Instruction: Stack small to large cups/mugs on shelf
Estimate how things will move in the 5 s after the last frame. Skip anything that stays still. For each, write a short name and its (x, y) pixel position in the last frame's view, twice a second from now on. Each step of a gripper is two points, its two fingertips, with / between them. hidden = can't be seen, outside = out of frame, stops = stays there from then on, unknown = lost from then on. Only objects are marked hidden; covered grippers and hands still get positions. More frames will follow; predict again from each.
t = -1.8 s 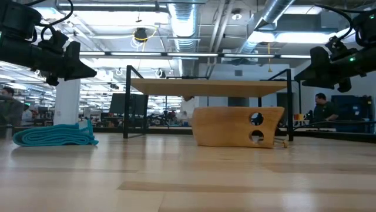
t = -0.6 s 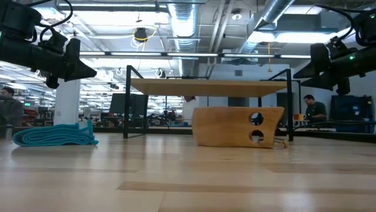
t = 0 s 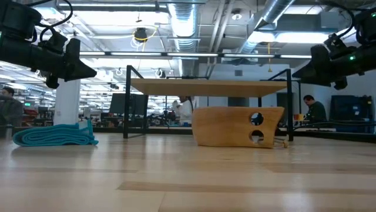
wooden cup with two-hole handle: (236, 127) (236, 127) (236, 127) (236, 127) (236, 127) (236, 127) (236, 127) (253, 127) (255, 127) (251, 127) (251, 127)
robot's right gripper: (292, 75)/(299, 80) (287, 36)/(291, 44) (262, 19)/(261, 28) (242, 37)/(239, 44) (223, 71)/(222, 75) (218, 100)/(220, 102) (223, 108)/(226, 110) (226, 129)/(228, 128) (222, 121)/(223, 120) stops

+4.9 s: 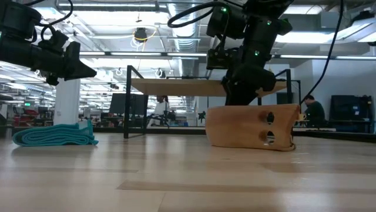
wooden cup with two-hole handle: (251, 127) (248, 125) (243, 81) (237, 53) (234, 34) (240, 51) (239, 60) (238, 70) stops
robot's right gripper: (225, 122)/(224, 121) (227, 122)/(227, 122) (220, 88)/(220, 88) (221, 46)/(222, 46) (234, 40)/(235, 41) (245, 57)/(246, 58) (239, 73)/(240, 73) (241, 81)/(242, 81) stops

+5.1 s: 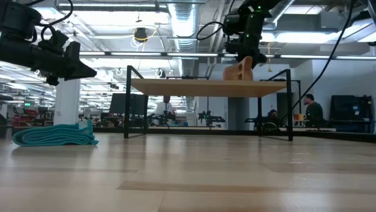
robot's left gripper: (95, 75)/(96, 75) (95, 75)/(96, 75) (95, 75)/(96, 75) (95, 75)/(96, 75) (95, 75)/(96, 75) (95, 75)/(96, 75) (95, 75)/(96, 75) (95, 75)/(96, 75) (95, 75)/(96, 75) (100, 57)/(100, 54) (90, 26)/(86, 18)
robot's right gripper: (241, 80)/(243, 80) (241, 79)/(245, 80) (241, 65)/(246, 66) (237, 32)/(241, 36) (232, 20)/(233, 26) (242, 26)/(241, 33) (266, 35)/(263, 44) (281, 46)/(276, 53) (283, 47)/(278, 56) (283, 50)/(277, 58) (275, 55)/(271, 62)

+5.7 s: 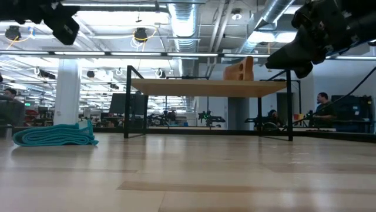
robot's left gripper: (80, 8)/outside (86, 19)/(79, 10) (37, 34)/(29, 20) (26, 43)/(17, 28) (25, 59)/(10, 31) outside outside outside outside outside outside

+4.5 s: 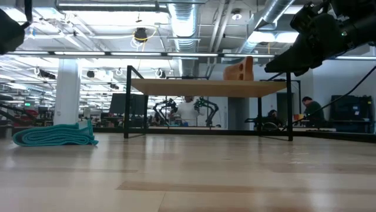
dark blue mug: hidden hidden hidden hidden (13, 106) (30, 106) (41, 98) (58, 87) (100, 66) (141, 46) (175, 30)
robot's left gripper: outside outside outside outside (36, 100)/(35, 100) (43, 101)/(43, 100) (47, 101)/(47, 101) (75, 69)/(75, 68) (123, 30)/(123, 30) (152, 21)/(152, 20) (174, 28)/(174, 28)

